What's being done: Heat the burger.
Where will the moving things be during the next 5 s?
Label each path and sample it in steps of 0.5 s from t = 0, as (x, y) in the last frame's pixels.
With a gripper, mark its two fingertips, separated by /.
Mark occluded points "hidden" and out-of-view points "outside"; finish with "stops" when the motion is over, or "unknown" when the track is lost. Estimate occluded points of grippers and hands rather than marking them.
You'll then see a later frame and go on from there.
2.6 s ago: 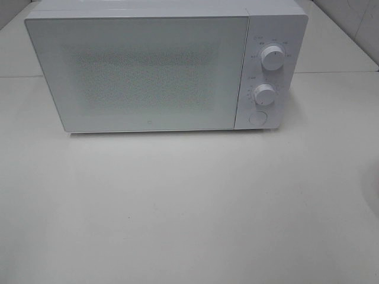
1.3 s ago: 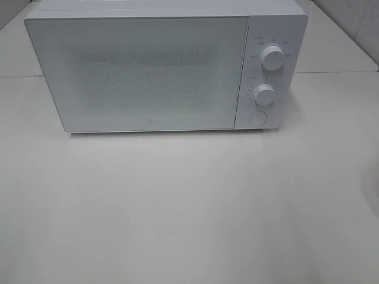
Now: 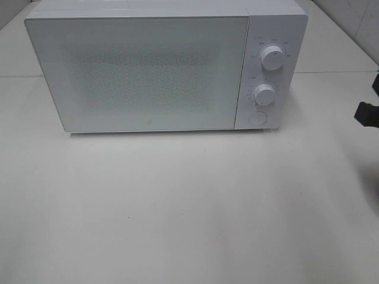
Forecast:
white microwave door: (144, 76) (144, 76) (144, 76) (144, 76) (144, 76) (144, 76) (144, 76) (144, 76) (144, 76) (131, 94) (119, 112)
black robot gripper: (361, 103)/(355, 117) (338, 106)/(332, 118) (316, 108)/(309, 120) (293, 120)/(288, 127) (272, 129)/(269, 133) (261, 126)/(259, 130) (257, 117)/(255, 121) (254, 116)/(253, 120) (252, 115)/(250, 120) stops

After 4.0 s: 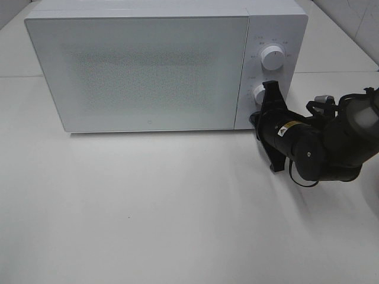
white microwave door: (144, 76) (131, 94) (119, 112) (86, 128) (84, 130) stops
black robot gripper: (252, 115)/(250, 120) (252, 115)/(250, 119) (252, 114)/(249, 119) (253, 114)/(250, 118) (259, 117)/(257, 121) (266, 126)/(268, 137) (274, 138)/(280, 156) (282, 149)/(292, 174) (320, 130)/(322, 169) (355, 147)/(359, 187) (367, 167)/(377, 204)

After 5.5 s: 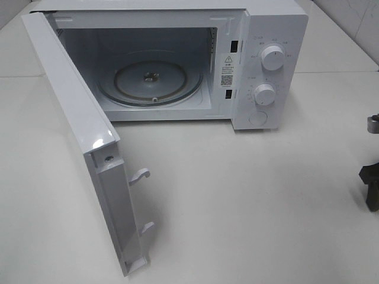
pink plate: hidden hidden hidden hidden hidden (377, 159) (365, 162) (346, 168) (287, 161) (227, 166) (202, 163)
burger: hidden hidden hidden hidden hidden hidden hidden (342, 131) (267, 128) (203, 138) (180, 135)
black robot gripper: (361, 173)/(371, 209) (359, 171)/(377, 206) (355, 176)/(378, 207) (351, 181)/(378, 207) (355, 170)/(373, 195) (360, 155)/(367, 180) (366, 151)/(367, 174) (373, 154)/(370, 175) (315, 136)/(315, 158) (255, 141)/(260, 163) (230, 138)/(236, 159)

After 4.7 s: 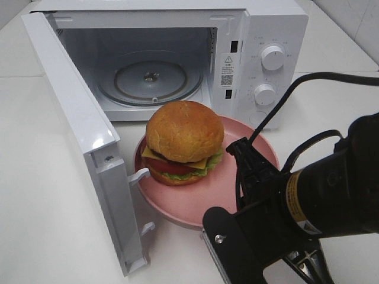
pink plate: (207, 170) (198, 158) (192, 144) (189, 128) (179, 123) (168, 115) (158, 106) (151, 96) (145, 85) (140, 71) (146, 68)
burger: (183, 143) (178, 130) (175, 117) (176, 102) (167, 99) (156, 94) (145, 87) (135, 78) (126, 68) (122, 53) (129, 49)
black robot gripper: (236, 146)/(242, 167) (227, 133)/(232, 154) (220, 119)/(225, 139) (216, 101)/(221, 121) (202, 93)/(208, 112) (190, 84)/(196, 102) (174, 75)/(182, 93) (162, 65)/(171, 82) (152, 56)/(162, 73) (149, 45)/(157, 60) (154, 42)/(162, 57)

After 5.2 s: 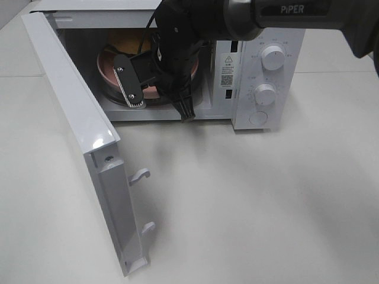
pink plate: (147, 67) (153, 70) (149, 66) (144, 61) (143, 65) (143, 70) (144, 75) stops
burger: (131, 49) (139, 50) (135, 47) (130, 43) (130, 46) (130, 51) (131, 56) (131, 59) stops
black robot gripper: (156, 41)/(163, 57) (163, 45)/(169, 60) (160, 43)/(167, 58) (158, 42)/(164, 56) (158, 45)/(164, 59) (159, 49)/(164, 63) (160, 54)/(165, 68) (160, 53)/(164, 71) (160, 51)/(164, 79) (162, 50)/(167, 82) (167, 52)/(172, 87)

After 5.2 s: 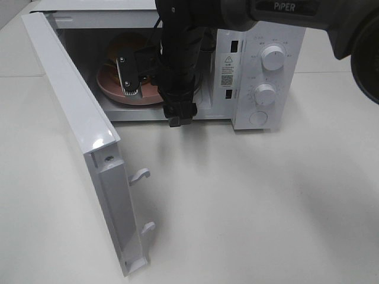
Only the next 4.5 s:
black robot gripper: (169, 53)/(174, 89) (179, 54)/(184, 89) (207, 65)/(213, 103) (256, 77)/(257, 117) (308, 87)/(303, 131) (358, 86)/(343, 128) outside outside outside outside

